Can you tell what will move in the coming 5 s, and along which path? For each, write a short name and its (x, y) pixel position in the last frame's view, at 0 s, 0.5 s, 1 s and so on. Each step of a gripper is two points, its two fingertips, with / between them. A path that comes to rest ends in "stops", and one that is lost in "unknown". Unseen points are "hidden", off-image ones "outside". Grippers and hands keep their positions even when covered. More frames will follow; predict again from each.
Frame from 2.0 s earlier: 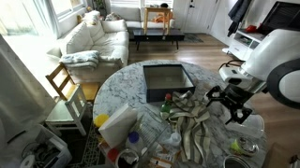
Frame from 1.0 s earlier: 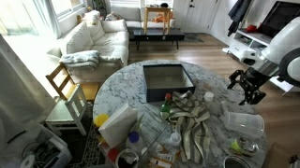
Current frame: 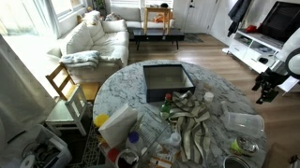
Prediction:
clear plastic container: (244, 124) (244, 124) (244, 124) (243, 124) (241, 123) (238, 119) (235, 113) (230, 105) (212, 106) (195, 109) (184, 111)
gripper: (254, 91)/(258, 103) (273, 100)/(274, 109) (273, 112)/(270, 115) (263, 119)/(257, 115) (253, 122)/(249, 116) (247, 117)/(245, 116) (243, 110)/(243, 110) (242, 101)/(242, 101) (223, 98)/(223, 99) (210, 103)/(211, 104) (202, 103)/(202, 104)

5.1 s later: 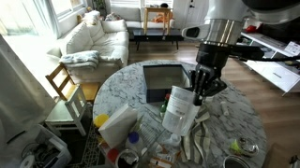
clear plastic container: (181, 112) (172, 121) (157, 111) (150, 108) (150, 111) (150, 115) (149, 119) (147, 122) (146, 126) stops
gripper: (197, 104)/(198, 104) (188, 113)/(189, 114) (172, 107)/(173, 107) (161, 104)/(162, 104) (163, 107)/(164, 107) (164, 111)/(165, 112) (161, 113)/(162, 114) (156, 109)/(168, 117) (178, 104)/(198, 118) (201, 118)/(226, 133) (207, 128)/(232, 143)

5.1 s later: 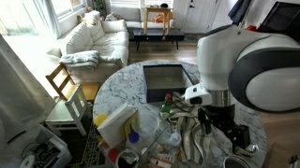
metal cup: (235, 165) (235, 165) (235, 165) (235, 165) (235, 166) (233, 166) (220, 158) (192, 134) (180, 125) (169, 118) (156, 111)
gripper: (209, 132)/(234, 148) (218, 147)/(243, 166) (223, 156)/outside (227, 163)/outside outside (227, 162)/(228, 163) (213, 142)/(213, 143) (188, 113)/(188, 114) (186, 113)/(186, 114) (171, 104)/(171, 105) (162, 99)/(162, 100)

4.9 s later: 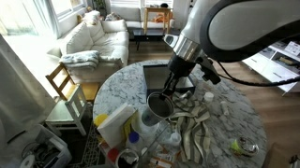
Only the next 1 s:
metal cup: (157, 109) (153, 115) (147, 126)
gripper: (162, 98)/(162, 98) (159, 103)/(158, 104) (157, 103)/(154, 107)

